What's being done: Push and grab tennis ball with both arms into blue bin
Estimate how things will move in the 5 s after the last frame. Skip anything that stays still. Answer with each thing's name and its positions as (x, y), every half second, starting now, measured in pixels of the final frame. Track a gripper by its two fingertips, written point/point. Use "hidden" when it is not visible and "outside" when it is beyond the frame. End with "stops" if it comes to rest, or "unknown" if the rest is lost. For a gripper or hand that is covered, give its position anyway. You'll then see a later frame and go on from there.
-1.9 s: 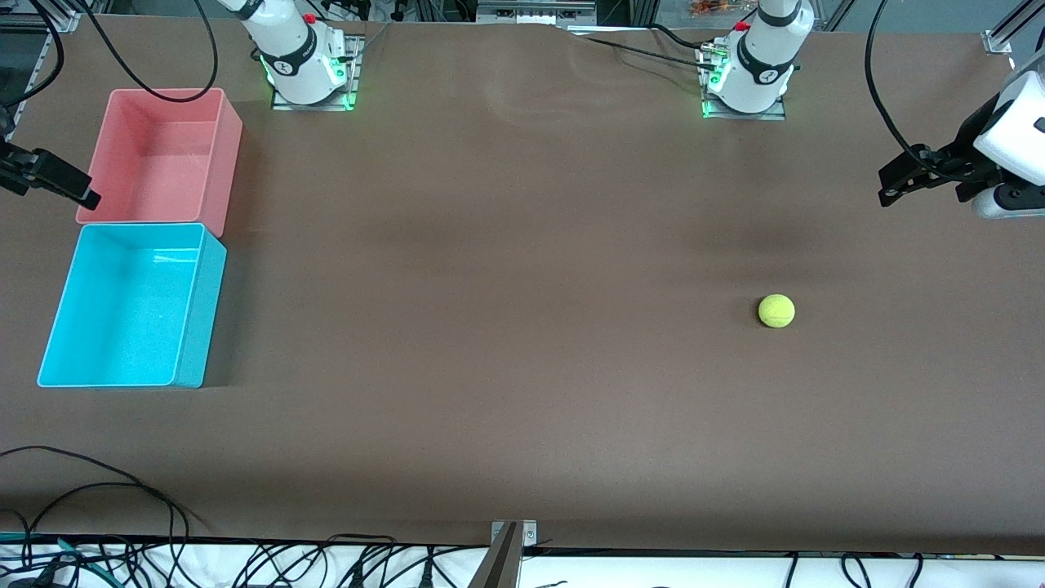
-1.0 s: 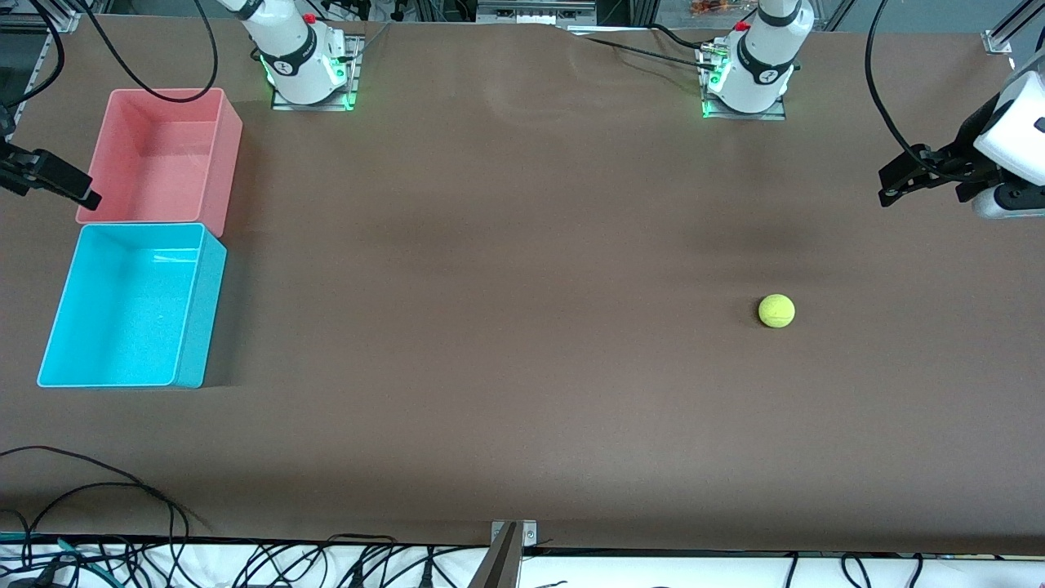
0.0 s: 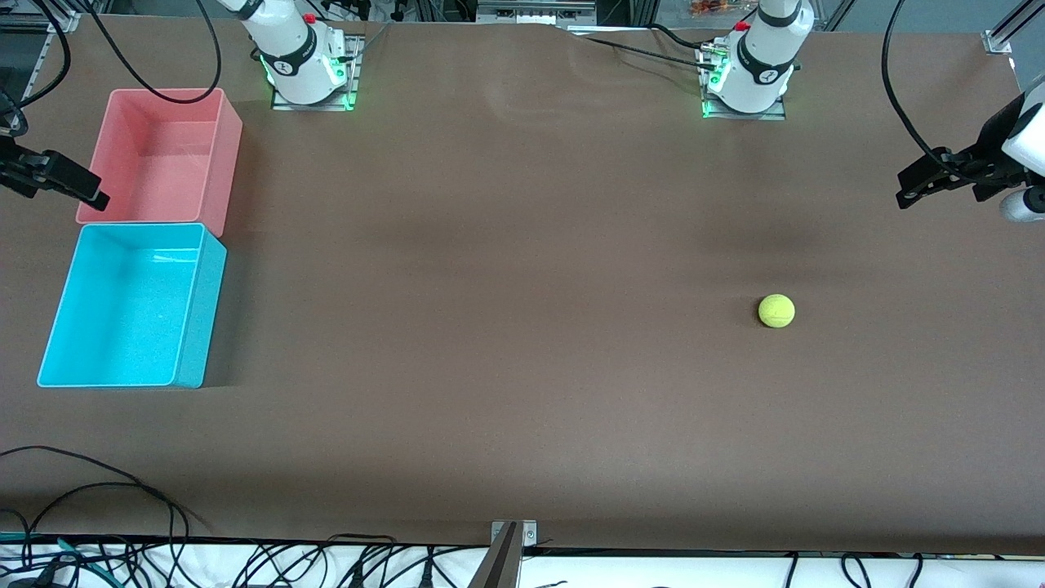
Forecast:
robot's left gripper: (903, 200)/(973, 193) (903, 200)/(973, 193) (902, 201)/(971, 195) (906, 205)/(975, 197) (918, 214)/(985, 204) (918, 225)/(982, 214) (897, 238)/(957, 228) (875, 235)/(931, 226) (848, 250)/(900, 242) (824, 275)/(872, 268) (813, 286)/(857, 281)

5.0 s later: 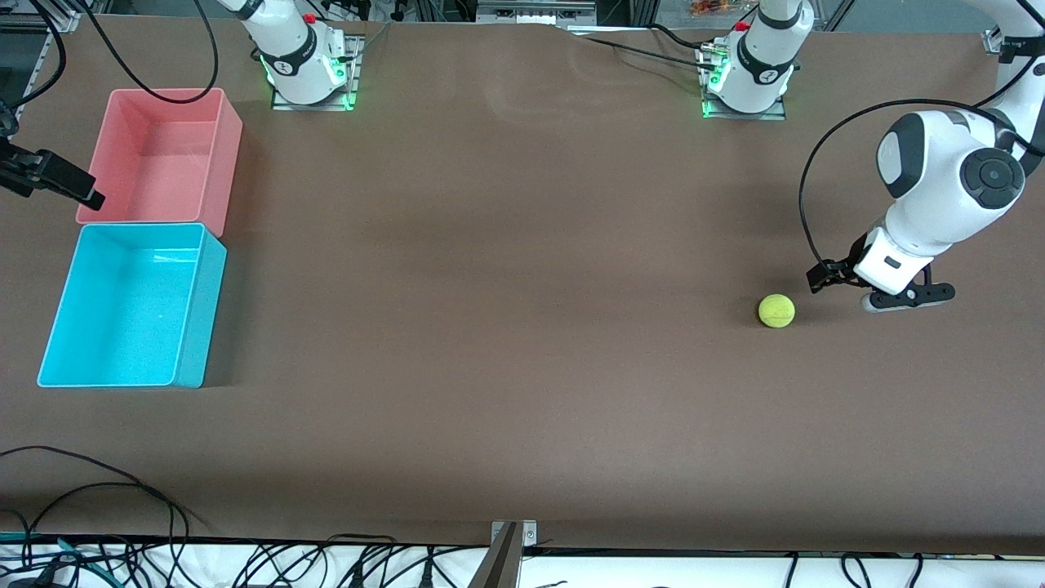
yellow tennis ball: (777, 310) (777, 310) (777, 310) (777, 310) (777, 310) (777, 310) (777, 310) (777, 310) (777, 310) (777, 310) (735, 316)
robot's left gripper: (814, 286)/(858, 281) (824, 284)/(840, 286) (844, 283)/(844, 283) (832, 276)/(832, 277) (818, 286)/(819, 286) (818, 299)/(818, 299) (818, 314)/(818, 314) (809, 316)/(809, 316) (804, 317)/(804, 317) (797, 313)/(797, 313) (751, 315)/(751, 316)

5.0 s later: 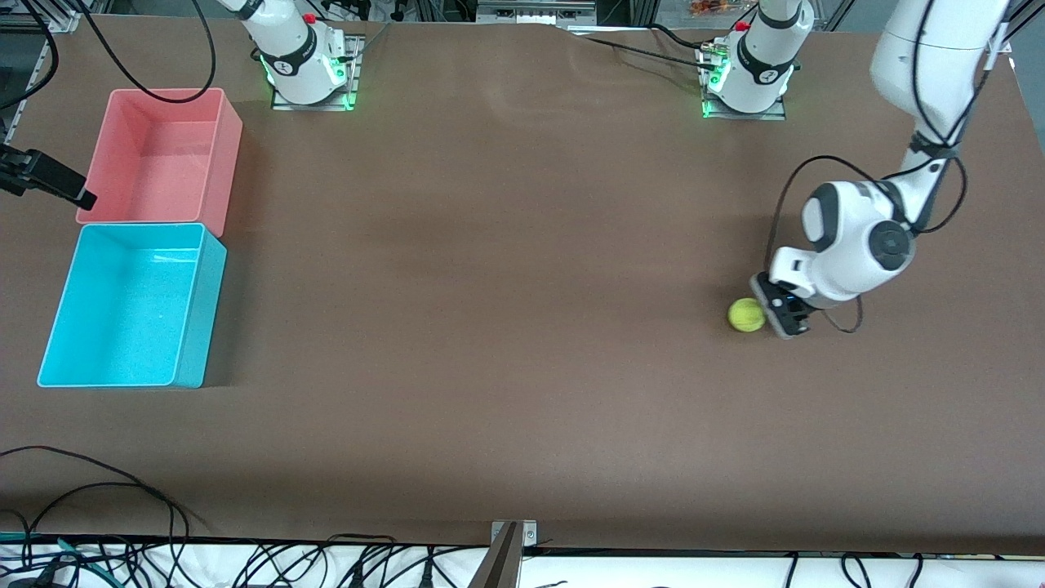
yellow tennis ball: (746, 315) (628, 327) (510, 339) (397, 347) (320, 335) (261, 319) (245, 305) (233, 294) stops
robot's left gripper: (763, 315)/(763, 315) (704, 321)/(705, 321) (802, 330)/(810, 336) (806, 301)/(845, 324) (820, 296)/(870, 322) (860, 277)/(917, 302) (885, 256)/(947, 276) (916, 205)/(987, 224) (926, 167)/(1001, 177) (888, 172)/(959, 168) (883, 174)/(947, 171)
robot's right gripper: (26, 190)/(89, 203) (26, 190)/(89, 203) (32, 193)/(93, 205) (92, 247)/(146, 259) (99, 305)/(152, 317) (101, 321)/(154, 333) (103, 326)/(156, 338) (103, 327)/(157, 339) (106, 327)/(160, 339) (132, 344)/(184, 358) (177, 343)/(228, 357)

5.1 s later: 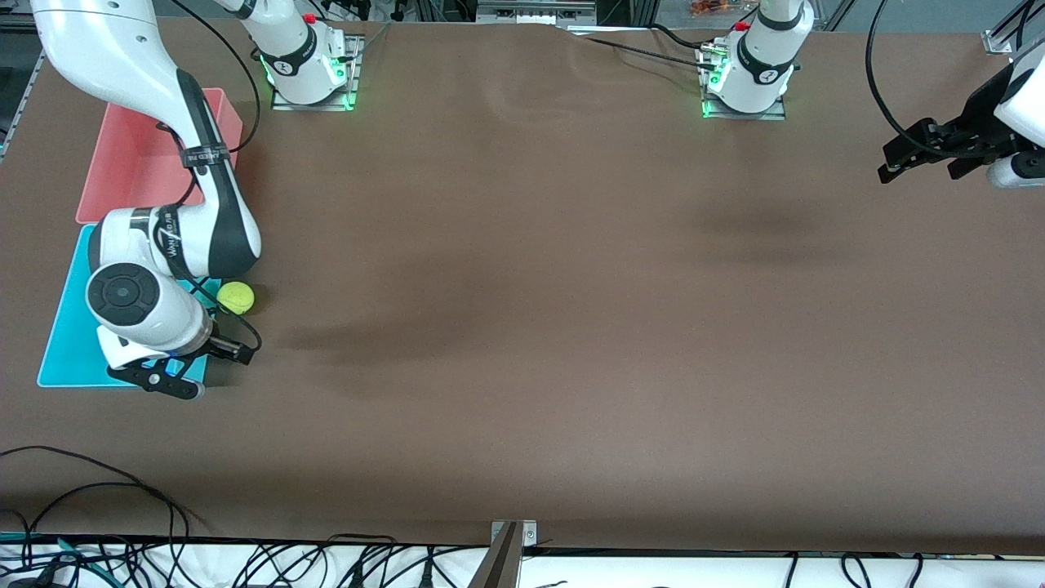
robot's right gripper: (188, 341)/(237, 357) (206, 336)/(252, 356) (218, 322)/(262, 347) (226, 305)/(255, 342) (218, 284)/(242, 323) (226, 272)/(247, 312) (222, 274)/(241, 313) (224, 281)/(238, 312) (213, 291)/(226, 319) (200, 284)/(218, 313) (176, 271)/(201, 299)

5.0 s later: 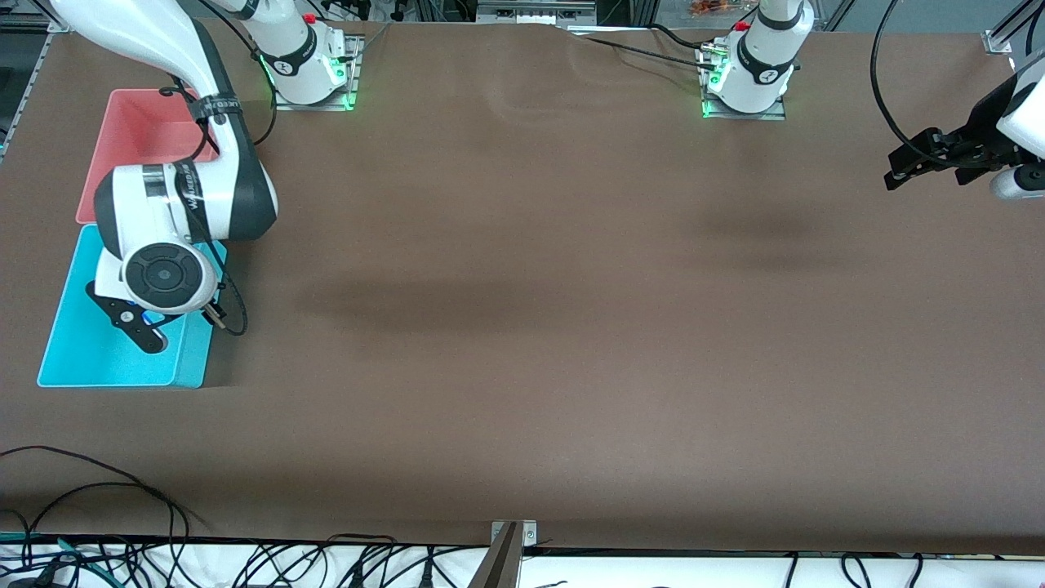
yellow tennis ball: hidden (155, 270) (103, 259) (78, 246) (117, 265) (149, 268) (168, 269) (181, 277) stops
robot's right gripper: (179, 272)/(204, 300) (137, 262)/(168, 287) (83, 251)/(118, 271) (62, 241)/(96, 255) (107, 266)/(137, 273) (136, 265)/(165, 269) (160, 271)/(188, 274) (152, 269)/(191, 275) (147, 272)/(188, 277) (113, 274)/(156, 278) (70, 272)/(118, 274)

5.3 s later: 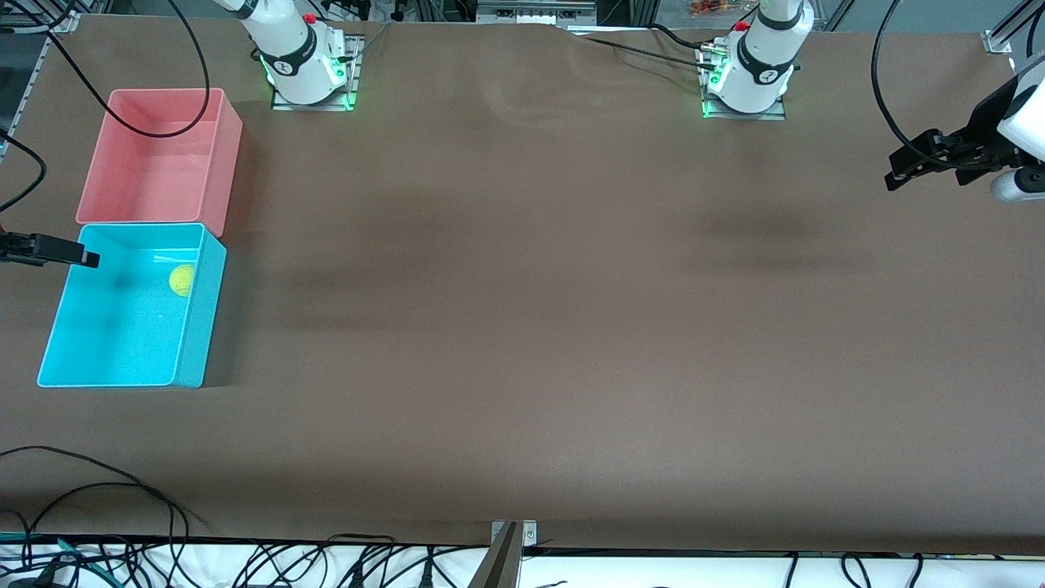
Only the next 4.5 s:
robot's left gripper: (891, 182)/(956, 178) (893, 181)/(958, 176) (900, 180)/(966, 174) (897, 180)/(965, 175) (901, 180)/(970, 174) (896, 179)/(965, 174) (899, 179)/(971, 173) (904, 179)/(975, 173) stops
robot's right gripper: (48, 261)/(98, 262) (29, 255)/(81, 260) (16, 244)/(71, 249) (29, 231)/(87, 233) (62, 205)/(122, 206) (43, 192)/(103, 195) (15, 182)/(81, 189) outside/(69, 182) (10, 172)/(81, 177) (23, 175)/(91, 178)

